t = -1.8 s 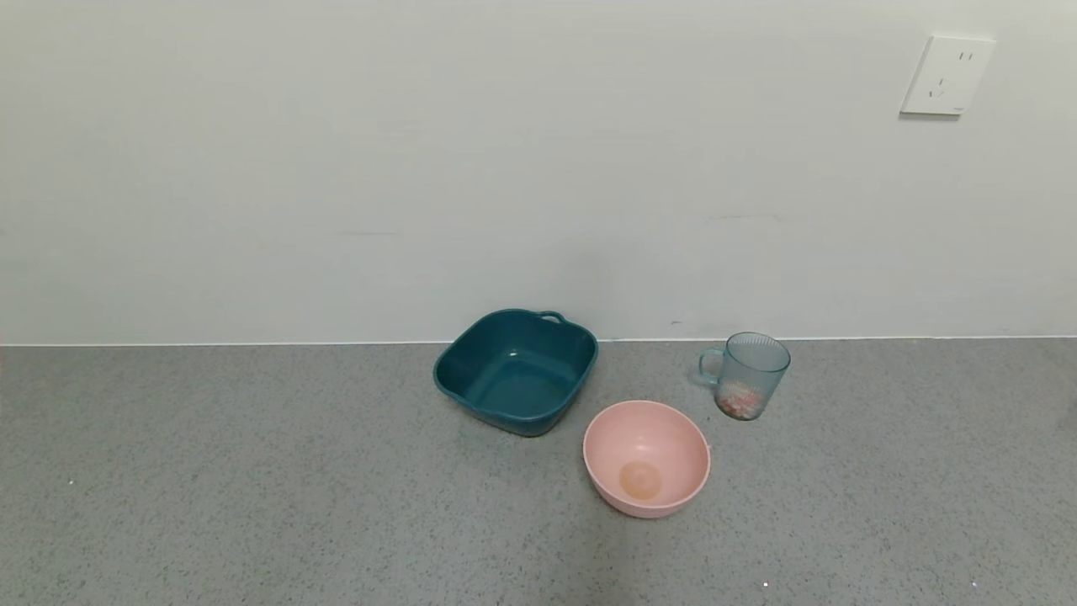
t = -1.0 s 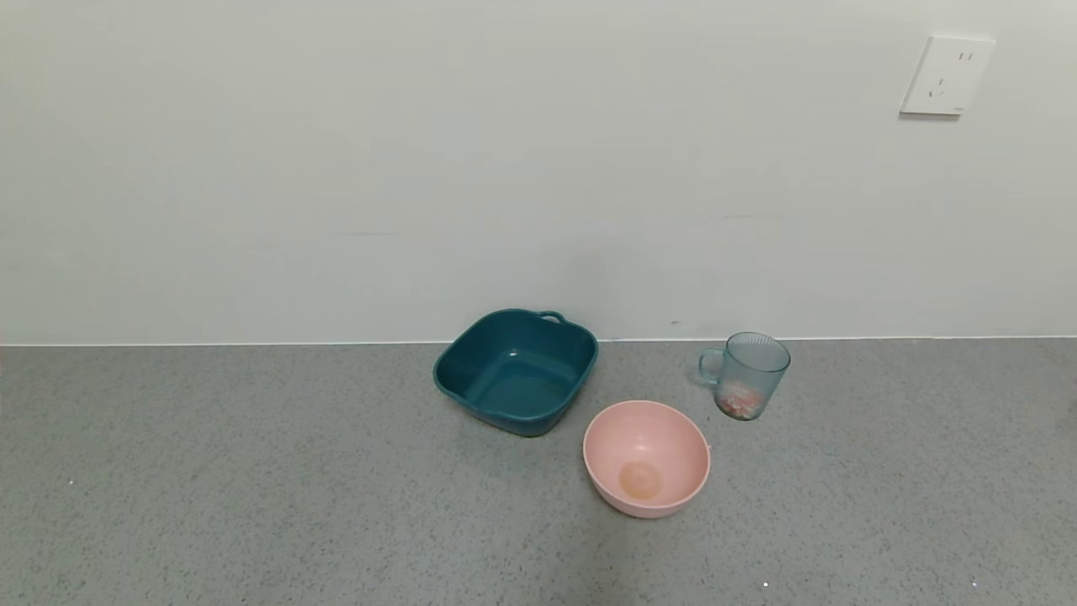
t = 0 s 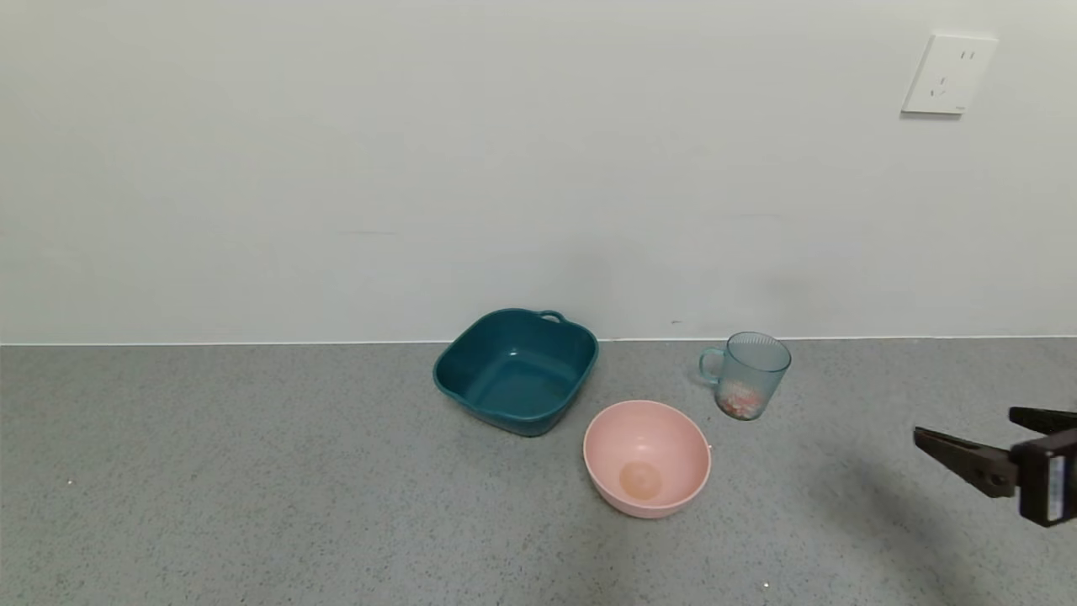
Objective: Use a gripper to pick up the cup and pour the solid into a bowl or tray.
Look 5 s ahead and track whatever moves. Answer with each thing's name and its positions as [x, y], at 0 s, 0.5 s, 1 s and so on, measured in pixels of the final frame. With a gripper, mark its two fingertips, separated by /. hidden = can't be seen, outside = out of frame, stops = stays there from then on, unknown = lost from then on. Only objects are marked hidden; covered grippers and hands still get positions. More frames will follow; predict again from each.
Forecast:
translucent blue cup: [749, 375] [749, 375] [749, 375] [749, 375] [746, 367] [745, 365] [745, 365] [747, 364] [752, 357] [765, 337] [768, 319]
pink and white solid pieces: [740, 401] [740, 401] [740, 401] [740, 401] [736, 395] [735, 394] [735, 394] [736, 392] [742, 385] [757, 366] hidden
robot's right gripper: [925, 434]/[1018, 414] [824, 431]/[897, 414] [785, 433]/[848, 418] [761, 413]/[819, 400] [746, 379]/[802, 367] [726, 373]/[779, 363] [721, 377]/[774, 366] [727, 376]/[768, 368] [731, 373]/[771, 365] [744, 354]/[786, 342] [762, 335]/[806, 310]

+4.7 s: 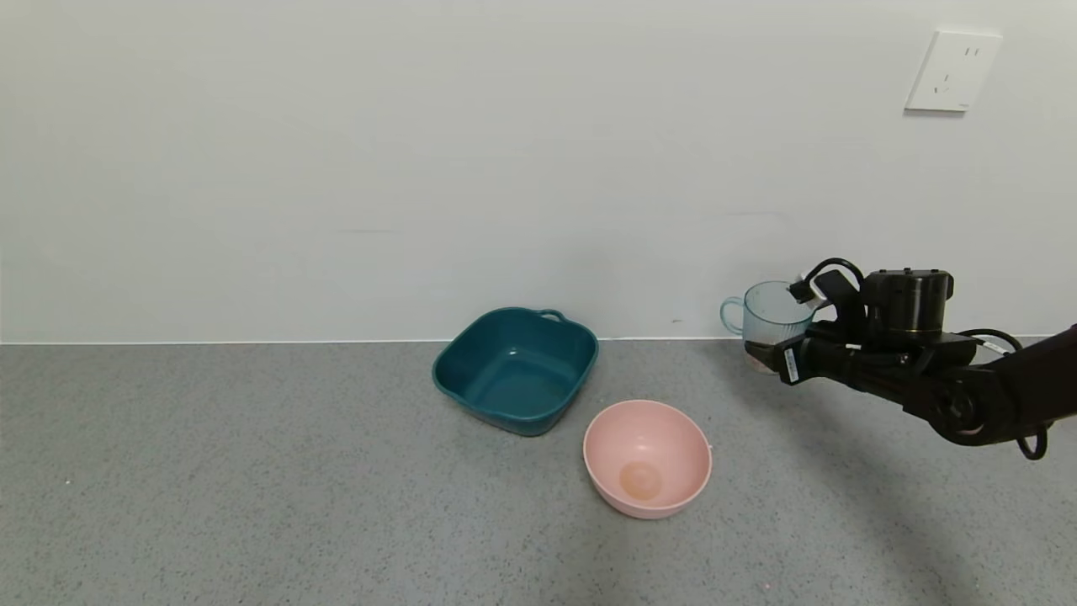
translucent blue cup: [772, 325] [764, 315] [756, 305] [747, 300] [736, 305] [724, 311] [706, 331] [696, 339] [690, 338] [684, 340] [680, 330]
pink and white solid pieces: [766, 355] hidden hidden hidden hidden [740, 313] [713, 341] [695, 360] [682, 375] [660, 433] [647, 469]
robot's right gripper: [753, 344]/[796, 327] [765, 330]/[810, 300] [751, 325]/[792, 284] [743, 324]/[776, 273] [750, 333]/[764, 275] [746, 335]/[746, 277] [730, 350]/[719, 294] [720, 366]/[694, 320] [715, 348]/[682, 311] [713, 350]/[672, 320] [709, 330]/[666, 304]

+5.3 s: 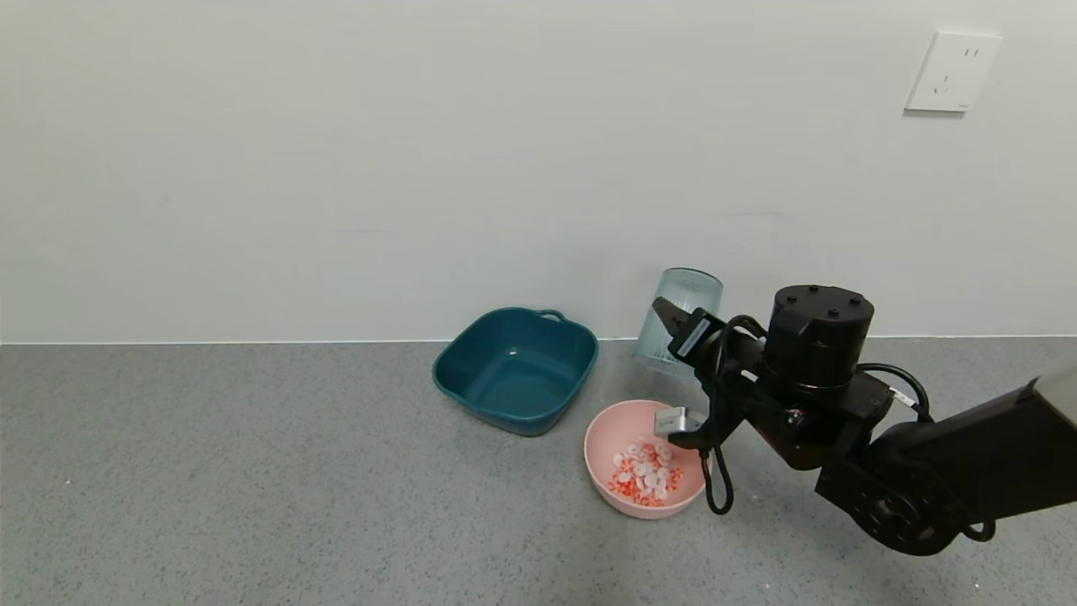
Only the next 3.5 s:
translucent blue cup: [678, 320] [692, 320] [714, 346] [735, 367] [743, 352] [749, 350] [756, 351] [762, 352]
robot's right gripper: [706, 327]/[663, 302] [707, 330]/[669, 299] [735, 363]/[715, 313] [747, 390]/[758, 333] [746, 379]/[786, 332] [740, 374]/[795, 345] [736, 377]/[794, 357] [746, 367]/[803, 352]

